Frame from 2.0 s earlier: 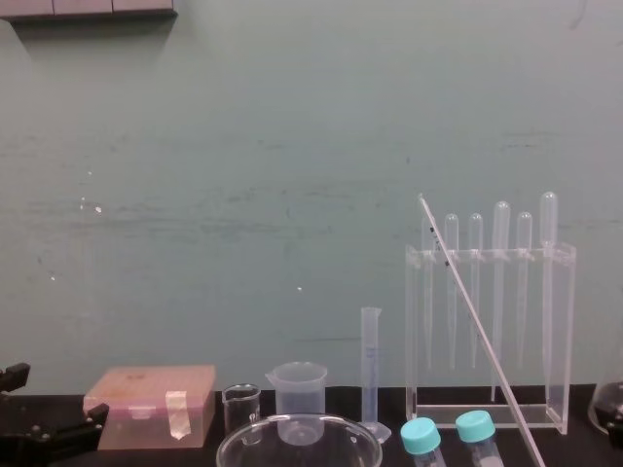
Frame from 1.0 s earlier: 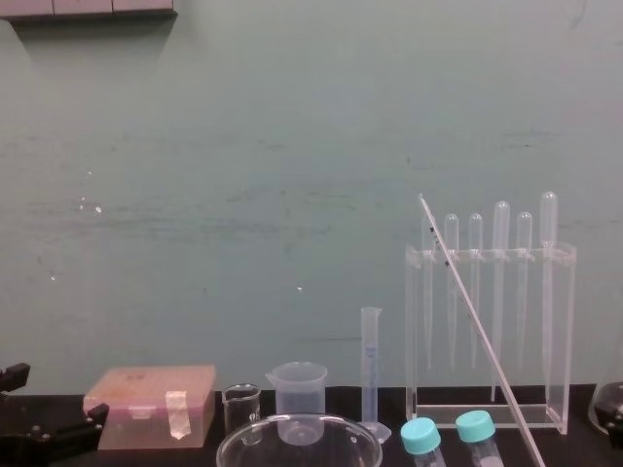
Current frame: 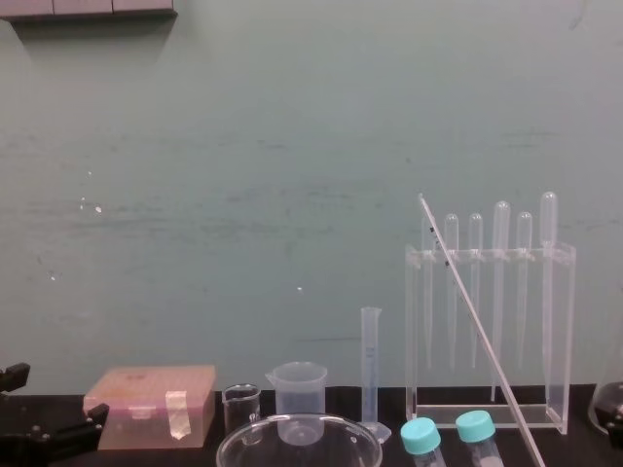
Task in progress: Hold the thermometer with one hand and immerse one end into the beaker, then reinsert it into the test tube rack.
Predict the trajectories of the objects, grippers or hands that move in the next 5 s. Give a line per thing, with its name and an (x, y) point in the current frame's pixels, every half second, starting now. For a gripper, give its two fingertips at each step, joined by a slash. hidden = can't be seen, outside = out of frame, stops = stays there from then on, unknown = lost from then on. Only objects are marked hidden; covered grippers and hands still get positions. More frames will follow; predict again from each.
glass thermometer: (494, 365) (494, 365) (494, 365) (494, 365) (494, 365) (494, 365) (494, 365) (493, 364) (500, 310) (481, 242) (424, 152)
right gripper: (614, 434)/(601, 413) (621, 370)/(604, 355) (582, 260)/(591, 260) (460, 266)/(485, 263) (410, 284)/(464, 272) (408, 286)/(462, 274) (419, 282)/(459, 273) (438, 279)/(449, 275) (454, 217)/(463, 216) (463, 179)/(472, 180) outside

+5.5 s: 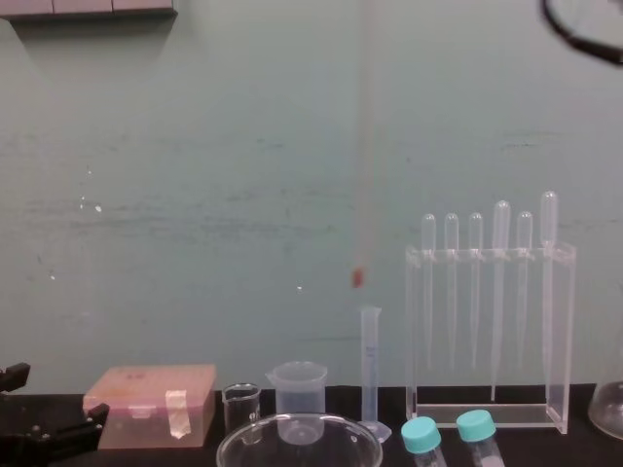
glass thermometer: (367, 63) (325, 175) (283, 286) (268, 333) (269, 336) stops

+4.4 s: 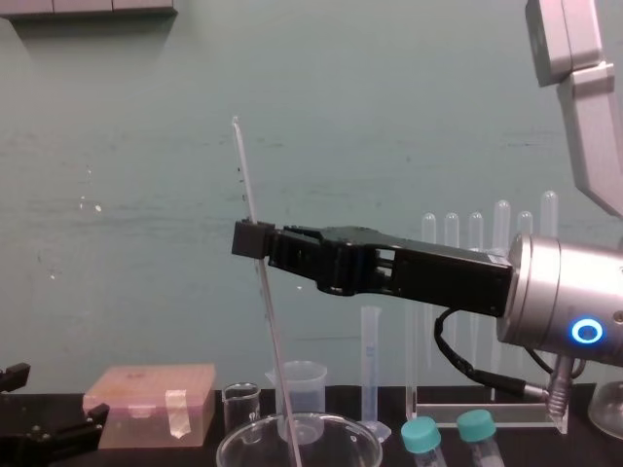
glass thermometer: (275, 337) (274, 339) (271, 339) (272, 342) (273, 345) (273, 346) (274, 338) (322, 270) (436, 132) (537, 109) (562, 240)
right gripper: (239, 240)/(249, 234) (238, 241)/(248, 235) (236, 242)/(246, 236) (237, 246)/(246, 240) (237, 248)/(247, 242) (237, 249)/(247, 244) (238, 241)/(248, 236) (241, 228)/(251, 223) outside outside (539, 115)/(547, 118)

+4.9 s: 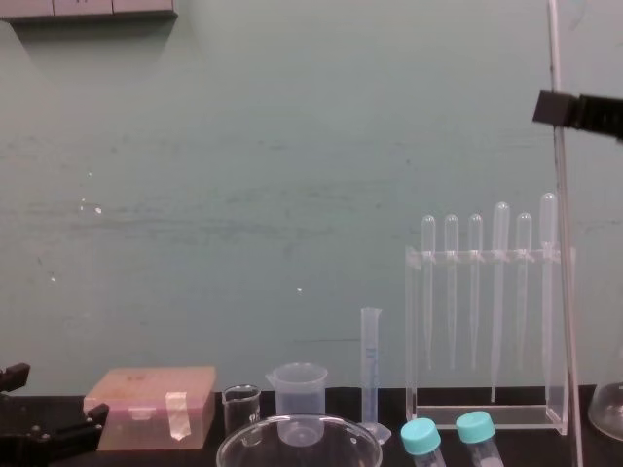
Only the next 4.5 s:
glass thermometer: (565, 233) (551, 268) (541, 301) (531, 334) (520, 347) (509, 355) (499, 362) stops
right gripper: (542, 107)/(550, 110) (527, 147)/(535, 148) (514, 190)/(523, 189) (502, 233)/(511, 229) (492, 241)/(511, 235) (483, 241)/(514, 233) (498, 227)/(537, 219) (585, 168)/(619, 174) outside outside

